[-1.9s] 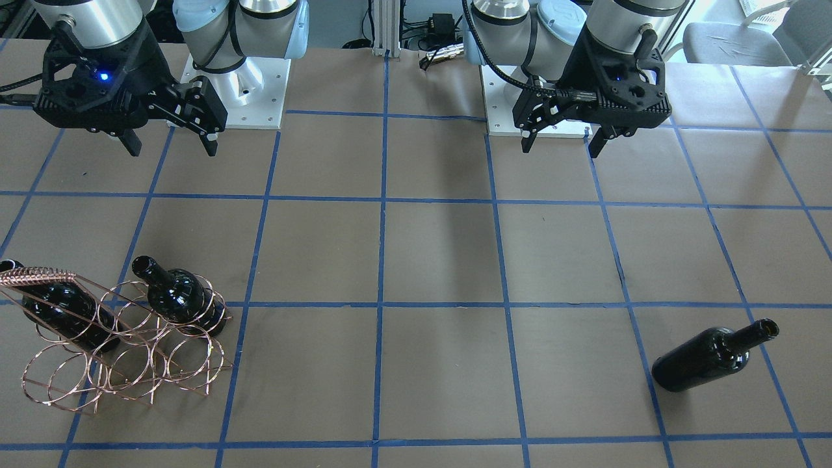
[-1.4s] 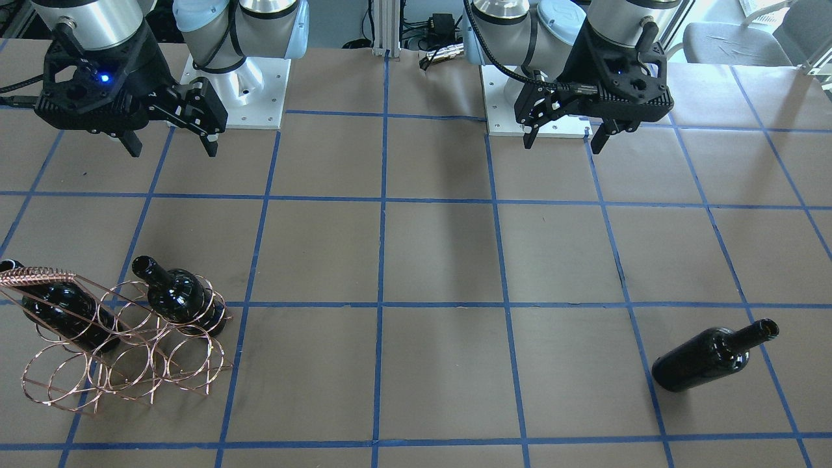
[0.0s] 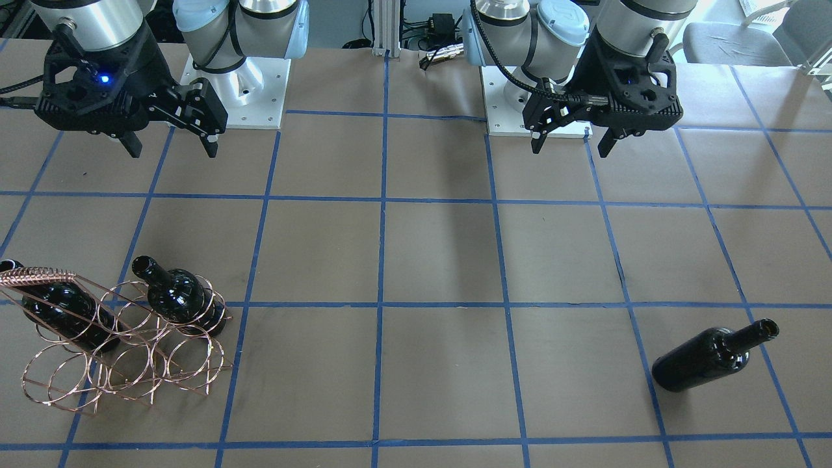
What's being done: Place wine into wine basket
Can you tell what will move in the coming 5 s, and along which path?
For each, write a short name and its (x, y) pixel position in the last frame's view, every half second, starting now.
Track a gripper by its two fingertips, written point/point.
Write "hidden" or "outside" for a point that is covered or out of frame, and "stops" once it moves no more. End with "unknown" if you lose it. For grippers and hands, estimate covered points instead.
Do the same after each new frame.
dark wine bottle: (710, 356) (710, 356) (710, 356) (710, 356) (710, 356) (710, 356) (710, 356) (710, 356) (710, 356) (706, 350) (696, 341)
robot's left gripper: (599, 152)/(538, 149) (602, 150)/(540, 147) (610, 154)/(548, 151) (686, 192)/(622, 190) (785, 249)/(719, 246) (816, 314)/(750, 311) (797, 339)/(740, 336) (779, 343)/(736, 341) (762, 340)/(737, 339) (764, 338)/(743, 337) (750, 319)/(727, 318)

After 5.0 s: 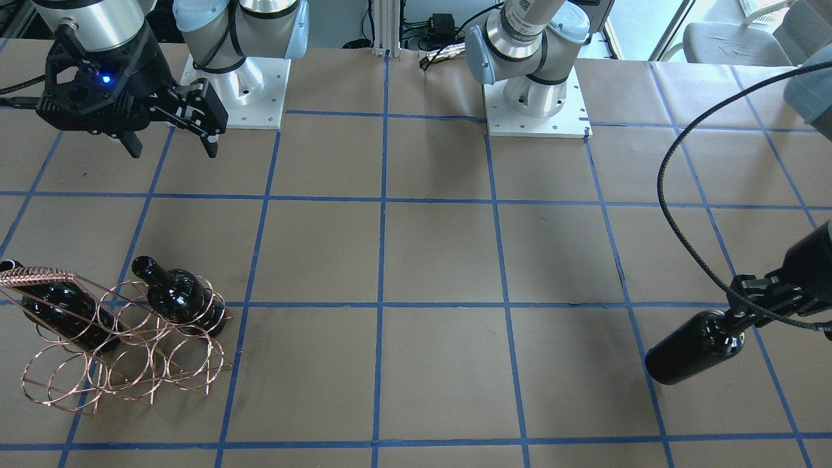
dark wine bottle: (702, 343) (599, 298) (499, 255) (430, 237) (421, 233) (413, 228) (409, 227) stops
robot's left gripper: (753, 321)/(731, 320) (651, 276)/(629, 276) (526, 221)/(505, 221) (448, 201)/(428, 201) (429, 193)/(409, 191) (428, 196)/(408, 194) (427, 197)/(408, 196) (437, 197)/(400, 194) (486, 201)/(429, 200) (594, 209)/(532, 215) (689, 214)/(627, 222)
robot's right gripper: (217, 154)/(149, 154) (217, 155)/(148, 155) (216, 155)/(148, 155) (216, 155)/(148, 155) (216, 156)/(148, 156) (216, 157)/(147, 156) (216, 158)/(148, 159) (213, 162)/(142, 166) (221, 161)/(153, 158) (321, 156)/(256, 150) (416, 174)/(356, 172)

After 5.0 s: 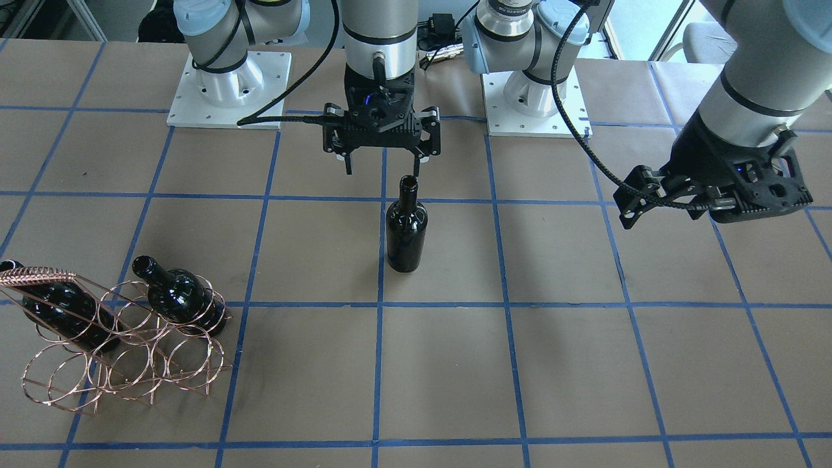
dark wine bottle: (406, 230) (406, 230) (406, 230) (406, 230) (406, 230) (407, 230) (407, 230) (400, 228) (314, 202) (228, 176) (145, 154)
robot's left gripper: (686, 214)/(624, 222) (700, 213)/(640, 221) (704, 212)/(644, 220) (703, 211)/(643, 219) (699, 210)/(640, 218) (695, 207)/(636, 214) (691, 199)/(632, 206) (691, 203)/(632, 210) (689, 201)/(631, 208) (688, 200)/(630, 207) (685, 206)/(624, 211)
robot's right gripper: (413, 173)/(353, 171) (431, 189)/(375, 187) (438, 195)/(385, 194) (431, 200)/(390, 200) (427, 203)/(390, 203) (425, 202)/(390, 202) (425, 200)/(399, 200) (422, 200)/(404, 200) (376, 171)/(356, 171) (249, 117)/(226, 117) (141, 103)/(115, 103)

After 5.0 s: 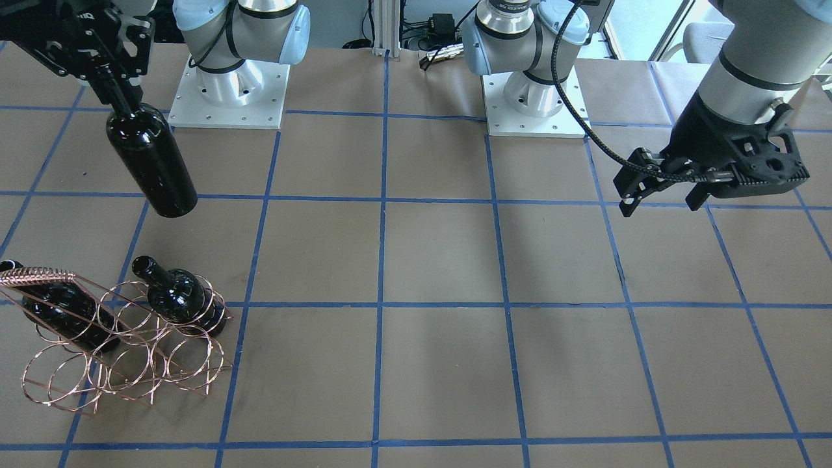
dark wine bottle: (147, 152) (108, 184) (69, 216) (67, 241) (73, 263) (76, 269) (80, 275) (85, 281) (92, 286) (98, 292) (105, 295)
robot's left gripper: (688, 206)/(626, 212) (632, 192)/(570, 193) (616, 176)/(556, 176) (612, 171)/(552, 171) (609, 171)/(551, 171) (608, 171)/(549, 171) (608, 170)/(549, 170) (611, 162)/(551, 162) stops
robot's right gripper: (145, 103)/(119, 103) (82, 113)/(55, 115) (46, 163)/(18, 166) (46, 197)/(18, 200) (58, 221)/(30, 225) (64, 234)/(36, 237) (66, 236)/(39, 240) (72, 239)/(46, 243) (74, 248)/(48, 252) (84, 260)/(60, 264) (96, 265)/(72, 270)

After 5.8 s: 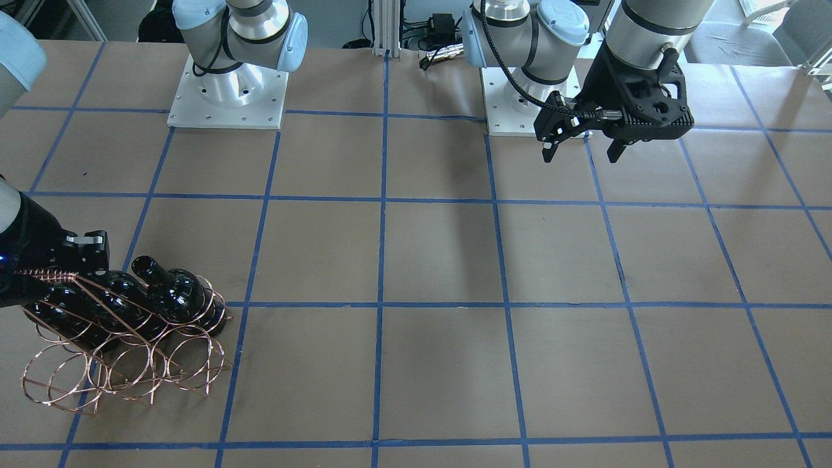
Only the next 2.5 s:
robot's right gripper: (112, 276)/(90, 280) (108, 272)/(68, 279) (107, 234)/(32, 242) (210, 187)/(136, 189) (230, 184)/(159, 185) (228, 178)/(156, 179)

